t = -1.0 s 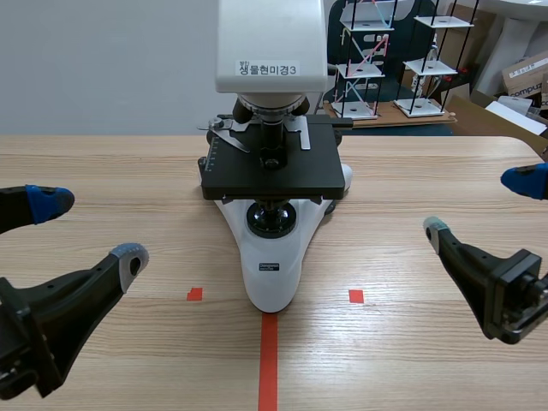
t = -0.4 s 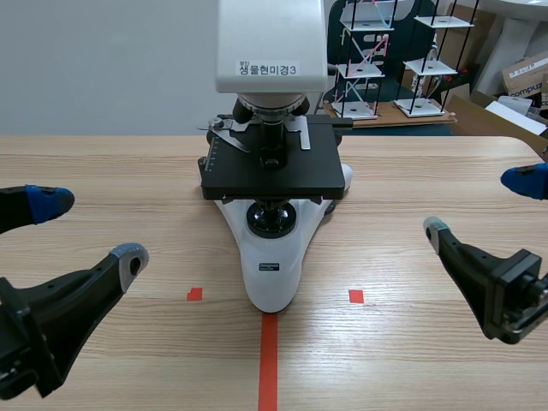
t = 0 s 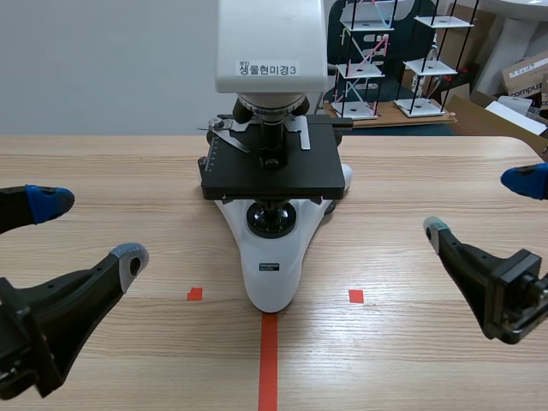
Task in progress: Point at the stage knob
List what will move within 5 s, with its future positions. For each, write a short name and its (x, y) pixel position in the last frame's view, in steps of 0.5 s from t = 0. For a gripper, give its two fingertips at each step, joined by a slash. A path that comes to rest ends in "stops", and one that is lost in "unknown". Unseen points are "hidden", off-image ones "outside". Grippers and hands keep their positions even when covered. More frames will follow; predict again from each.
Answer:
robot's right gripper: (448, 220)/(522, 176) (448, 220)/(522, 176) (448, 220)/(522, 176) (448, 220)/(522, 176) (488, 195)/(492, 193) (514, 194)/(514, 194) (470, 215)/(470, 214) (423, 186)/(423, 185) (388, 180)/(388, 179) (388, 166)/(388, 166) (388, 166)/(388, 166)

